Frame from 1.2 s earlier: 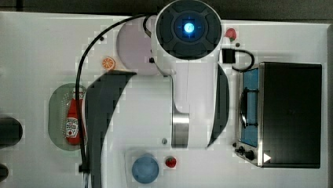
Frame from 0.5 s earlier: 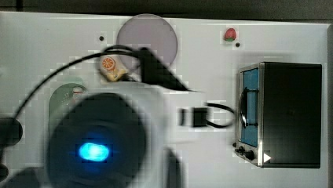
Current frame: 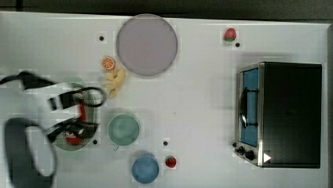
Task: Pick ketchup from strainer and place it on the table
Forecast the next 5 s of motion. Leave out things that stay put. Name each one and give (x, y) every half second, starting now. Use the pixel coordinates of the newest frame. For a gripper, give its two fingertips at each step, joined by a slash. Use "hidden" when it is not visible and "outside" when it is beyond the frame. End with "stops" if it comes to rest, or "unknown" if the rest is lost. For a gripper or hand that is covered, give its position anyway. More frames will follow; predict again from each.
red ketchup bottle: (76, 117) (76, 117) (76, 117) (76, 117) (76, 117) (76, 117) (69, 115) (54, 108) (55, 96) (107, 68) (160, 45)
robot gripper: (97, 126)/(66, 126) (59, 141)/(30, 141) (67, 137)/(41, 137) (85, 137)/(62, 137) (86, 134)/(65, 133) (86, 130)/(66, 130) (78, 129)/(59, 128) (64, 126)/(43, 124) (65, 117)/(42, 114) (115, 88)/(94, 81) (188, 68)/(170, 59)

